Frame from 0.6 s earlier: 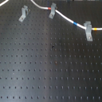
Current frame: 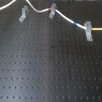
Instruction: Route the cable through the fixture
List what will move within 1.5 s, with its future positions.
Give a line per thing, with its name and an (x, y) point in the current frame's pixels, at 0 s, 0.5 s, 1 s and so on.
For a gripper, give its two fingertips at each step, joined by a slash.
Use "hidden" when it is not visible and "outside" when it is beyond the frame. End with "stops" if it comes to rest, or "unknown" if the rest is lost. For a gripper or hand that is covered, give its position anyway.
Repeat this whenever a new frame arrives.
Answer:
robot gripper: outside (21, 3)/(22, 1) (20, 4)/(21, 2) (19, 5)/(20, 3)

